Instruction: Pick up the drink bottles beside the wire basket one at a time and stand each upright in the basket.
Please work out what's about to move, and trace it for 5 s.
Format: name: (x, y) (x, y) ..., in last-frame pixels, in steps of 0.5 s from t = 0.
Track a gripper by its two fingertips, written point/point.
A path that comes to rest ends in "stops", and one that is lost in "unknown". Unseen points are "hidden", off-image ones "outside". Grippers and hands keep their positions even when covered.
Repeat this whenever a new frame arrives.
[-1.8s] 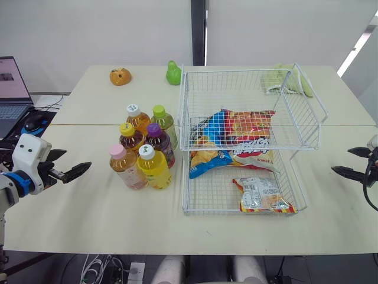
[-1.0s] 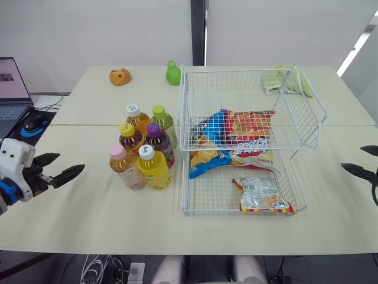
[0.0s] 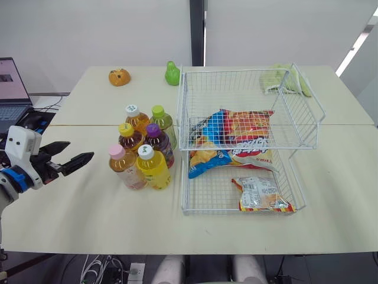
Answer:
pink-capped peach drink bottle: (129, 167) (129, 167) (133, 165) (133, 165) (133, 165) (127, 163) (100, 129) (97, 54) (178, 57) (260, 59) (274, 64)
left gripper: (70, 143)/(94, 153) (56, 154)/(82, 163) (81, 157)/(110, 166) (99, 144)/(129, 151) (116, 134)/(143, 141) (120, 135)/(133, 140) (93, 92)/(108, 98) (85, 1)/(101, 2) (182, 7)/(197, 14) (279, 12)/(293, 27) (289, 9)/(305, 25)
right gripper: outside (285, 78)/(284, 126) (239, 106)/(245, 150) (240, 106)/(245, 149) (241, 105)/(246, 148) (245, 102)/(250, 147) (256, 99)/(258, 142) (278, 94)/(272, 134) (302, 92)/(288, 130) (327, 90)/(303, 126) (334, 90)/(308, 126)

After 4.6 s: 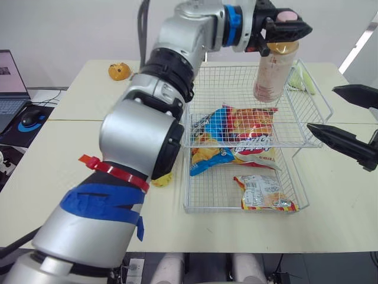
pink-capped peach drink bottle: (276, 60) (274, 65) (272, 69) (270, 73) stops
yellow-capped iced tea bottle: hidden hidden hidden hidden (134, 143) (137, 142) (138, 142) (138, 142) (138, 142) (137, 143) (127, 133)
left gripper: (298, 13)/(312, 29) (286, 8)/(303, 24) (274, 4)/(293, 20) (243, 0)/(264, 17) (143, 19)/(161, 40) (68, 107)/(90, 125) (76, 126)/(101, 139) (108, 115)/(135, 125) (122, 114)/(148, 122) (131, 118)/(148, 122) (121, 104)/(133, 109)
right gripper: (332, 89)/(307, 125) (335, 90)/(308, 126) (337, 90)/(309, 127) (337, 91)/(309, 128) (319, 95)/(298, 134) (284, 97)/(275, 137) (266, 106)/(265, 148) (263, 108)/(265, 151) (263, 108)/(265, 152) (264, 108)/(265, 151) (272, 102)/(271, 146)

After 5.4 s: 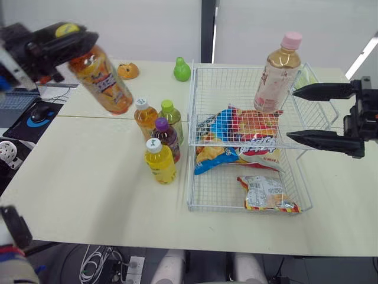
yellow-capped iced tea bottle: (97, 72) (168, 27) (221, 51) (235, 64) (242, 73) stops
left gripper: (86, 27)/(99, 35) outside (234, 6)/(245, 14) (246, 20)/(260, 32) (254, 27)/(270, 42) (233, 13)/(251, 29) (153, 24)/(173, 46) (85, 76)/(108, 97) (79, 99)/(102, 114) (102, 98)/(121, 108) (125, 96)/(141, 102)
right gripper: (292, 93)/(286, 134) (306, 98)/(294, 138) (319, 99)/(303, 137) (327, 100)/(308, 137) (332, 99)/(311, 136) (331, 95)/(309, 133) (318, 92)/(301, 132) (279, 97)/(274, 140) (259, 100)/(258, 145) (258, 100)/(255, 142) (257, 99)/(252, 140)

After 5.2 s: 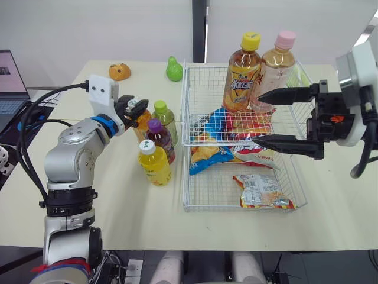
white-capped amber tea bottle: (140, 122) (126, 107) (112, 92) (122, 39) (178, 22) (207, 43) (209, 64) (211, 67) stops
left gripper: (135, 96)/(148, 100) (119, 76)/(132, 81) (103, 57)/(116, 62) outside outside (213, 6)/(225, 10) (217, 18)/(229, 28) (216, 13)/(230, 26) (183, 24)/(200, 42) (125, 85)/(142, 105) (84, 133)/(100, 154)
right gripper: (257, 99)/(251, 139) (267, 92)/(259, 133) (277, 85)/(266, 126) (297, 82)/(286, 123) (312, 82)/(298, 123) (318, 82)/(302, 122) (322, 78)/(304, 118) (325, 77)/(305, 115) (317, 81)/(300, 122) (297, 91)/(290, 134) (279, 100)/(280, 145)

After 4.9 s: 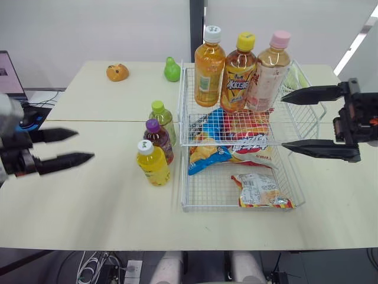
white-capped yellow drink bottle: (155, 164) (156, 163) (158, 163) (149, 151) (127, 122) (129, 72) (201, 51) (247, 80) (268, 89) (275, 93) (273, 92)
left gripper: (79, 133)/(94, 155) (107, 133)/(123, 150) (135, 134)/(151, 145) (142, 120)/(157, 127) (119, 84)/(131, 92) (117, 28)/(130, 31) (204, 6)/(218, 9) (268, 33)/(280, 47) (295, 49)/(304, 62) (300, 36)/(312, 55) (275, 19)/(293, 45)
right gripper: (281, 99)/(281, 144) (274, 103)/(277, 149) (267, 107)/(273, 153) (265, 108)/(270, 153) (270, 102)/(272, 146) (283, 98)/(281, 139) (301, 96)/(294, 136) (315, 97)/(303, 137) (321, 97)/(308, 138) (323, 96)/(308, 137) (319, 95)/(304, 136)

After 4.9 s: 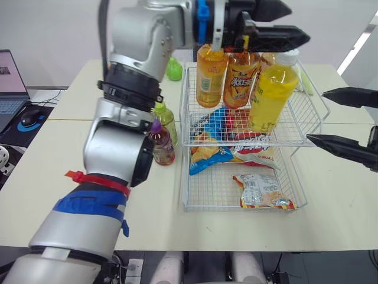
purple-capped iced tea bottle: (161, 143) (161, 143) (161, 143) (161, 143) (162, 142) (164, 142) (164, 142) (164, 144) (146, 129) (143, 93) (199, 70)
left gripper: (292, 11)/(310, 38) (206, 49)/(227, 72) (120, 86)/(143, 105) (82, 118)/(107, 133) (116, 125)/(143, 137) (142, 117)/(170, 124) (153, 118)/(175, 123) (160, 118)/(174, 122) (144, 97)/(156, 104) (145, 49)/(157, 59) (215, 17)/(228, 27)
right gripper: (322, 95)/(306, 136) (310, 94)/(298, 136) (298, 94)/(289, 137) (287, 98)/(283, 140) (280, 104)/(280, 146) (278, 103)/(279, 145) (277, 103)/(277, 144) (278, 103)/(276, 144) (282, 102)/(280, 143) (293, 101)/(288, 141) (310, 97)/(300, 138)

